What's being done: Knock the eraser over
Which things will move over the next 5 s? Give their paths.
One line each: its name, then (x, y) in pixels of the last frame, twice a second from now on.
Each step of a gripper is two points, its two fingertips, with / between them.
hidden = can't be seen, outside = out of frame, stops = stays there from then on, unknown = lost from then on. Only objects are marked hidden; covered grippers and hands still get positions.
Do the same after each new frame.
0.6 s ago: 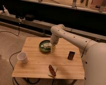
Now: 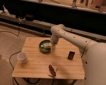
robot's right gripper: (53, 45)/(53, 54) (53, 45)/(53, 54) (53, 45)/(53, 54) (53, 45)/(53, 54) (53, 45)/(53, 54) (60, 43)/(60, 52) (67, 43)/(67, 47) (71, 46)/(71, 47) (74, 50)/(74, 50) (75, 53)/(75, 53) (74, 53)/(74, 54)

